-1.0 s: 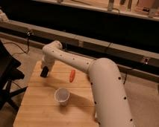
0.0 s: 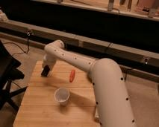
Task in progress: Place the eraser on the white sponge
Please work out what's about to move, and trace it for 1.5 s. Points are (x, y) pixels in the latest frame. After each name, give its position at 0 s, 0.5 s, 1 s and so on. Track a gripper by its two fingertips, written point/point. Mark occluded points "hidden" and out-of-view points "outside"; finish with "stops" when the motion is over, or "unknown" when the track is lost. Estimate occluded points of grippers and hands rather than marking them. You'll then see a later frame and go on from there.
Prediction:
robot's right gripper: (47, 69)/(46, 69) (46, 70)/(45, 69) (47, 71)/(45, 69) (52, 73)/(40, 68)

